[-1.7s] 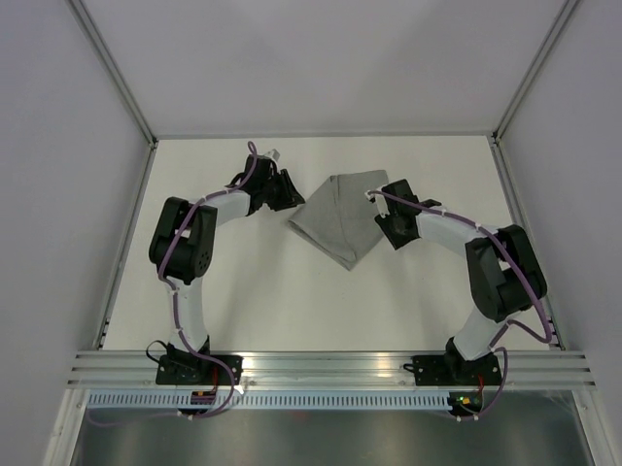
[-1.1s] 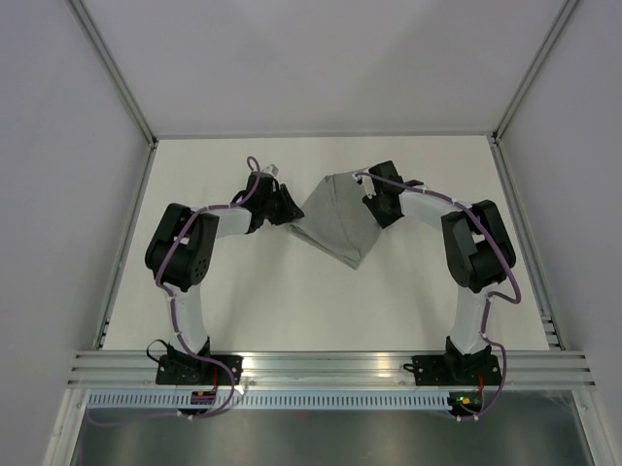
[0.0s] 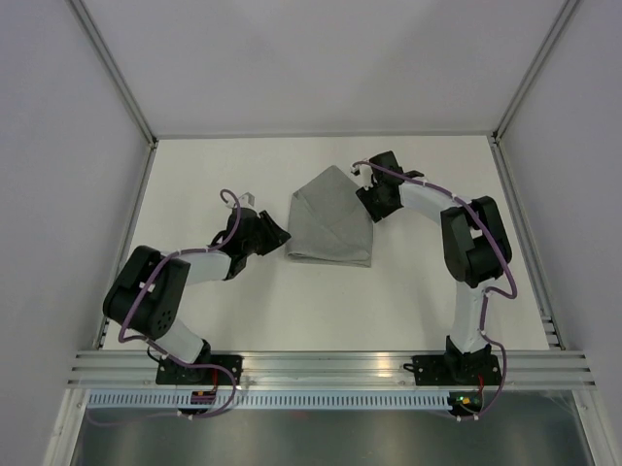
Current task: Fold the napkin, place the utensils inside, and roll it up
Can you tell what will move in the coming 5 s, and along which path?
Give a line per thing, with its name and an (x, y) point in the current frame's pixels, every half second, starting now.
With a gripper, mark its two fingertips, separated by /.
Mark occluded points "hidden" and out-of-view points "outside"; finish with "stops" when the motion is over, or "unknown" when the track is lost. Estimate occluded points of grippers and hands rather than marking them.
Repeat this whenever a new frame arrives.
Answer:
grey cloth napkin: (330, 220) (330, 220) (330, 220) (330, 220) (330, 220) (330, 221) (330, 221) (336, 228) (344, 236) (349, 241) (352, 244)
robot's left gripper: (281, 239)/(289, 235) (269, 207)/(280, 204) (265, 208)/(275, 204) (259, 200)/(271, 198) (258, 202)/(271, 200) (259, 204)/(272, 202) (259, 201)/(271, 200) (271, 211)/(283, 215) (292, 228)/(303, 237) (332, 252)/(340, 267) (345, 267)/(349, 286)
robot's right gripper: (374, 217)/(384, 211) (372, 207)/(383, 194) (341, 254)/(344, 235) (332, 266)/(332, 248) (333, 266)/(333, 250) (332, 262)/(332, 252) (331, 258)/(331, 254) (341, 263)/(341, 260) (348, 273)/(348, 271) (353, 280)/(353, 278) (355, 281)/(355, 280)

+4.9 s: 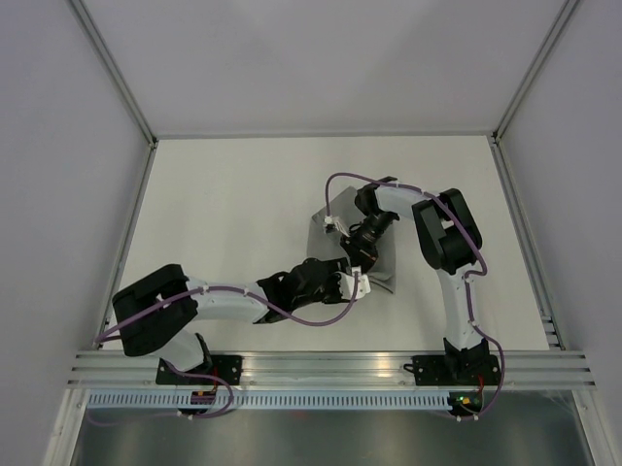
robot's left gripper: (345, 265)/(350, 284) (350, 269)/(352, 289) (350, 278)/(350, 281) (352, 280)/(353, 281) (352, 281)/(352, 282) (349, 279)/(349, 280) (350, 278)/(350, 278) (351, 278)/(351, 279) (350, 280)/(350, 280) (347, 281)/(347, 280) (344, 276)/(346, 276)
robot's right gripper: (354, 280)/(354, 279) (356, 282)/(356, 281) (357, 282)/(357, 281) (359, 283)/(360, 280) (363, 256)/(367, 250) (386, 238)/(392, 230) (376, 271)/(379, 257) (362, 288)/(363, 271) (357, 286)/(356, 267) (351, 281)/(350, 272) (350, 281)/(349, 276)

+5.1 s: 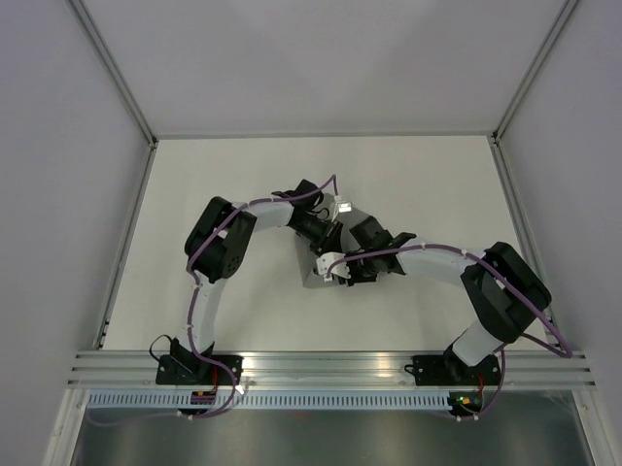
grey cloth napkin: (341, 245) (341, 247) (345, 254) (350, 258) (351, 259) (351, 260) (348, 261) (345, 264) (344, 271) stops
robot's left gripper: (342, 267)/(344, 268) (307, 225)/(311, 227) (313, 228)/(320, 234) (333, 265)/(338, 274) (349, 284)/(352, 297) (349, 287)/(350, 293) (352, 292)/(352, 292) (352, 295)/(352, 295) (351, 300)/(351, 300) (352, 306)/(352, 306) (351, 306)/(351, 306)
robot's right gripper: (350, 281)/(349, 276) (350, 281)/(349, 277) (352, 288)/(351, 285) (354, 294)/(354, 292) (355, 294)/(354, 292) (355, 294)/(355, 292) (357, 294)/(357, 290) (368, 249)/(369, 240) (382, 271)/(383, 253) (363, 302)/(359, 282) (359, 306)/(357, 300)

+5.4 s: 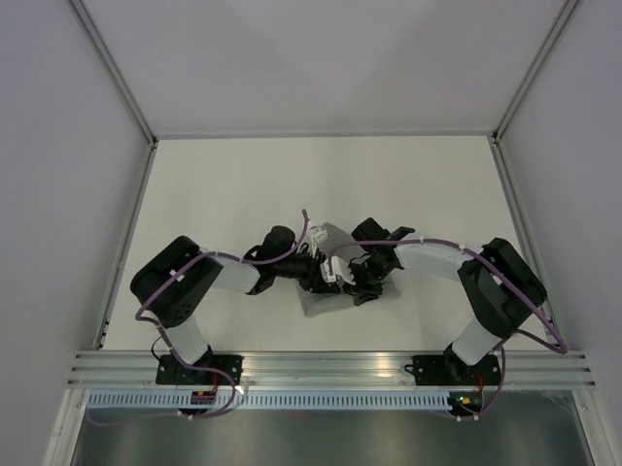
grey cloth napkin: (344, 274) (344, 272) (347, 272) (348, 273) (349, 274) (350, 274) (350, 274) (352, 276) (352, 281) (351, 286) (344, 287)
robot's left gripper: (336, 286)/(340, 289) (313, 255)/(320, 259) (341, 287)/(346, 297) (346, 294)/(352, 312) (351, 299)/(352, 301) (357, 300)/(357, 300) (359, 301)/(359, 301) (359, 302)/(359, 302) (362, 307)/(362, 307) (359, 311)/(359, 311) (339, 299)/(344, 303)
robot's right gripper: (355, 304)/(354, 300) (355, 301)/(354, 298) (356, 304)/(356, 302) (356, 304)/(356, 303) (357, 304)/(357, 303) (360, 302)/(361, 296) (363, 255)/(368, 243) (379, 276)/(382, 256) (373, 318)/(369, 294) (367, 315)/(364, 306) (358, 311)/(356, 306)

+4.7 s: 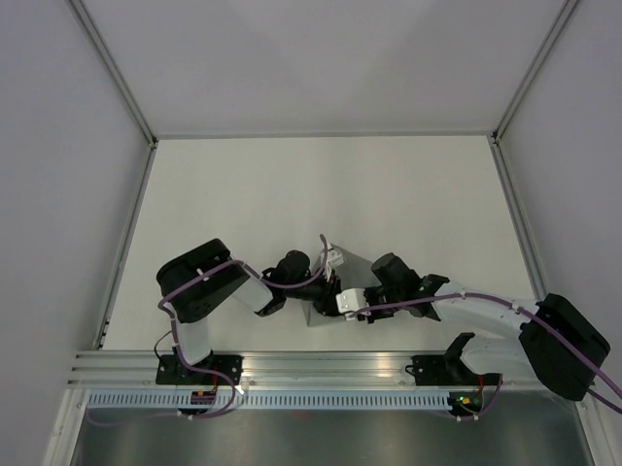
grey cloth napkin: (349, 287) (339, 286) (340, 282) (341, 282) (341, 283) (343, 285) (342, 286) (341, 290) (341, 294) stops
robot's left gripper: (351, 308)/(354, 312) (323, 269)/(330, 273) (284, 257)/(293, 260) (323, 294)/(330, 305) (334, 295)/(341, 314) (346, 306)/(346, 306) (349, 303)/(349, 304) (348, 305)/(348, 305) (353, 309)/(353, 309) (354, 312)/(354, 312) (347, 309)/(351, 313)
robot's right gripper: (362, 312)/(361, 307) (353, 310)/(352, 306) (348, 306)/(348, 304) (349, 310)/(349, 308) (350, 311)/(350, 309) (353, 310)/(353, 309) (356, 296)/(357, 289) (375, 278)/(376, 264) (369, 306)/(366, 283) (363, 321)/(357, 303) (356, 312)/(354, 307)

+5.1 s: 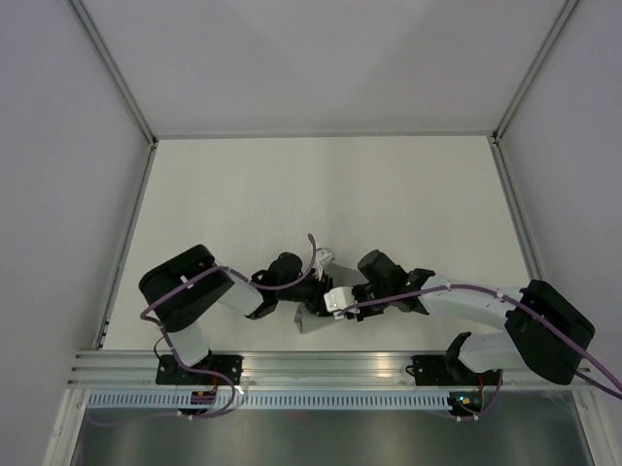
grey cloth napkin: (340, 298) (336, 291) (336, 286) (338, 285) (342, 287) (349, 290) (354, 292) (356, 293) (355, 292) (353, 292) (349, 290)
robot's left gripper: (342, 306)/(347, 311) (307, 264)/(315, 267) (291, 260)/(304, 266) (320, 285)/(331, 299) (333, 290)/(342, 310) (347, 301)/(348, 303) (355, 302)/(356, 303) (355, 299)/(356, 300) (355, 298)/(356, 299) (355, 298)/(356, 298) (349, 292)/(352, 297)
robot's right gripper: (353, 311)/(352, 306) (348, 303)/(347, 299) (347, 301)/(347, 298) (346, 300)/(346, 298) (347, 303)/(348, 302) (353, 303)/(354, 302) (361, 297)/(363, 289) (383, 260)/(388, 246) (376, 296)/(377, 272) (367, 310)/(365, 287) (363, 296)/(363, 291)

